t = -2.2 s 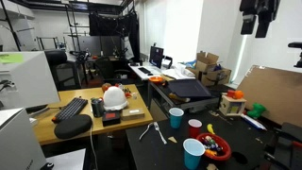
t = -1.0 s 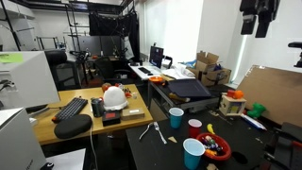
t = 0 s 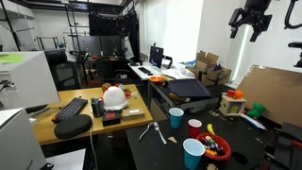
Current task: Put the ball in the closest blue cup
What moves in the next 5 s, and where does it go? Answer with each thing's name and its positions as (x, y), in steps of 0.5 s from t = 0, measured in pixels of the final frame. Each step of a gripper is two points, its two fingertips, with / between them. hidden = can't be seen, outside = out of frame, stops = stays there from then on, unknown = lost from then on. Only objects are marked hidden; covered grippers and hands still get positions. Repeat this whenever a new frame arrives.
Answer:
gripper: (251, 42)/(233, 38) (248, 51)/(232, 48) (255, 57)/(239, 54) (255, 59)/(239, 57) (255, 59)/(239, 57) (253, 63)/(237, 61) (239, 76)/(225, 74) (237, 80)/(225, 78) (236, 83)/(224, 81) (243, 79)/(232, 77) (252, 83)/(242, 81)

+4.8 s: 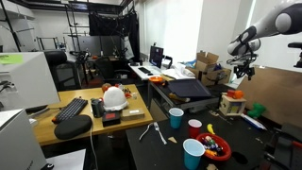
small orange ball: (238, 95) (238, 95) (238, 95) (238, 95) (238, 95) (238, 95) (239, 86) (238, 73) (231, 75) (226, 87) (232, 105)
gripper: (249, 80)/(239, 78) (252, 88)/(241, 86) (249, 88)/(239, 86) (248, 91)/(238, 89) (246, 93)/(237, 90) (243, 93)/(240, 92) (242, 87)/(241, 87) (241, 69)/(240, 69) (230, 72)/(229, 72) (224, 85)/(223, 85) (228, 103)/(227, 104)

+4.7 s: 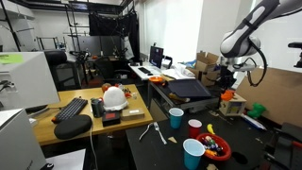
small orange ball: (226, 95) (237, 114) (233, 119) (228, 123) (222, 129) (215, 134) (205, 134) (193, 131) (188, 127) (191, 123) (198, 128)
gripper: (225, 94)/(224, 94) (233, 112)/(232, 112) (240, 124)/(239, 124) (225, 121)/(225, 122) (215, 123)/(214, 124) (211, 131)/(210, 132) (203, 133)/(203, 133) (190, 128)/(189, 128) (184, 122)/(184, 122) (189, 119)/(189, 119) (200, 125)/(200, 126)

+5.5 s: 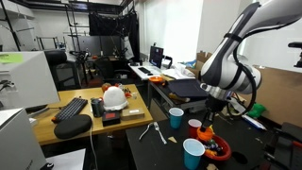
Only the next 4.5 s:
small orange ball: (205, 133) (203, 138) (198, 138) (195, 136) hidden hidden (189, 157) stops
gripper: (202, 130)/(202, 131) (201, 134)/(201, 135) (195, 135)/(195, 136) (192, 133)/(192, 134) (193, 126)/(193, 132) (194, 118)/(196, 127) (200, 108)/(200, 114) (201, 83)/(197, 86) (205, 70)/(199, 73) (213, 63)/(205, 68)

